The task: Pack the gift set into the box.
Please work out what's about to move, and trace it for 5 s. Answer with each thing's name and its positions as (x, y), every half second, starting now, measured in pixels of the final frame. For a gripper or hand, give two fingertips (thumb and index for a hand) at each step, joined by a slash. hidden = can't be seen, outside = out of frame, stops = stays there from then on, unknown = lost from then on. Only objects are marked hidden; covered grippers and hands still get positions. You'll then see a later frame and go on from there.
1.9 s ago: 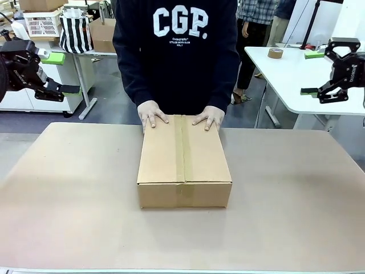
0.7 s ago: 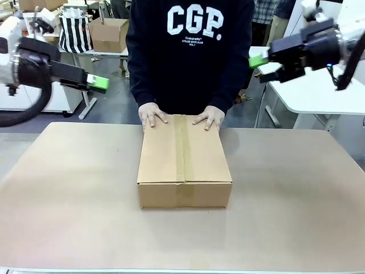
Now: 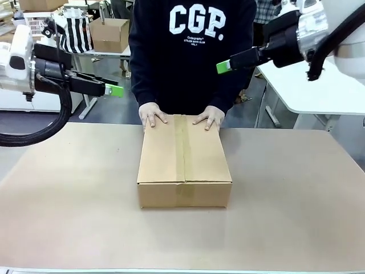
hand on the right: (193, 123)/(206, 130) (193, 123)/(206, 130) (193, 123)/(206, 130) (193, 123)/(206, 130) (193, 123)/(206, 130) (193, 123)/(206, 130) (193, 124)/(206, 130) (193, 124)/(206, 130) (193, 124)/(206, 130) (194, 124)/(207, 130) (200, 119)/(212, 124)
robot's left gripper: (122, 92)/(116, 85) (126, 111)/(135, 95) (157, 137)/(161, 117) (160, 149)/(163, 129) (162, 163)/(166, 145) (164, 169)/(169, 150) stops
robot's right gripper: (236, 68)/(220, 68) (213, 78)/(209, 91) (195, 129)/(190, 145) (195, 141)/(193, 159) (198, 140)/(201, 161) (199, 150)/(202, 168) stops

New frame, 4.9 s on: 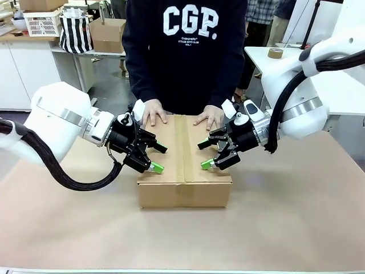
brown packing tape roll: (275, 53) (275, 53) (275, 53) (275, 53) (288, 52) (236, 53) (223, 60) (210, 68) (196, 71) (186, 79) (184, 88)
hand on the left: (165, 122)/(153, 125) outside (250, 96)/(244, 105) (245, 99)/(239, 108) (223, 110)/(218, 118) (226, 35)/(230, 33) (216, 41)/(220, 42) (205, 46)/(210, 51) (197, 41)/(201, 53) (187, 58)/(189, 63) (185, 94)/(188, 103)
hand on the right: (194, 124)/(208, 130) (222, 98)/(228, 104) (252, 65)/(259, 63) (271, 53)/(279, 50) (282, 50)/(291, 44) (230, 42)/(226, 54) (220, 47)/(217, 57) (210, 52)/(207, 59) (194, 50)/(197, 59) (190, 58)/(191, 71) (184, 71)/(189, 81)

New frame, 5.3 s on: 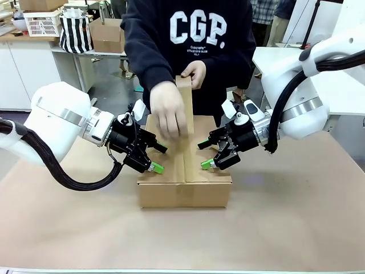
brown packing tape roll: (184, 91) (185, 106) (186, 111) (185, 115) hidden hidden (183, 107) (183, 102) (181, 102) (180, 112) (181, 116)
hand on the left: (182, 126)/(185, 135) (186, 183)/(186, 192) (186, 194)/(186, 204) (188, 198)/(179, 209) (198, 151)/(198, 168) (196, 109)/(203, 129) (187, 92)/(190, 113) (185, 89)/(188, 108) (184, 90)/(186, 108) (183, 99)/(186, 115) (182, 110)/(188, 122)
hand on the right: (182, 75)/(189, 85) (185, 95)/(193, 107) (185, 103)/(194, 112) (185, 105)/(193, 115) (187, 101)/(193, 111) (186, 96)/(192, 106) (183, 92)/(189, 104) (182, 87)/(188, 99) (181, 88)/(187, 99) (181, 99)/(186, 108) (180, 105)/(186, 112)

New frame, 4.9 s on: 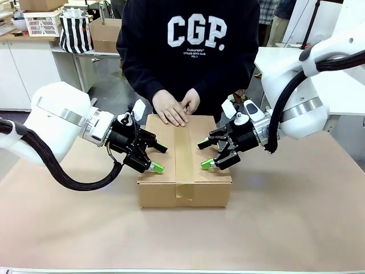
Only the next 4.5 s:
brown packing tape roll: (180, 118) (186, 110) (201, 112) (215, 114) (227, 116) hidden hidden hidden hidden hidden
hand on the left: (182, 109)/(188, 122) (179, 113)/(189, 122) outside outside outside outside (146, 125)/(142, 132) (146, 124)/(142, 131) stops
hand on the right: (180, 107)/(186, 113) (180, 99)/(188, 108) (195, 103)/(201, 112) (210, 108)/(215, 117) (223, 112)/(226, 121) (224, 118)/(228, 126) (225, 124)/(230, 131) (225, 126)/(230, 133) stops
robot's left gripper: (163, 171)/(167, 151) (163, 171)/(167, 152) (163, 171)/(167, 152) (163, 171)/(167, 152) (163, 171)/(167, 152) (163, 171)/(167, 152) (158, 158)/(164, 146) (116, 145)/(129, 149) (72, 112)/(81, 137) (83, 115)/(92, 136)
robot's right gripper: (199, 149)/(202, 166) (199, 149)/(202, 166) (199, 149)/(202, 167) (199, 149)/(202, 166) (199, 149)/(202, 166) (199, 149)/(202, 166) (208, 148)/(213, 163) (261, 132)/(268, 124) (297, 148)/(294, 126) (293, 149)/(289, 128)

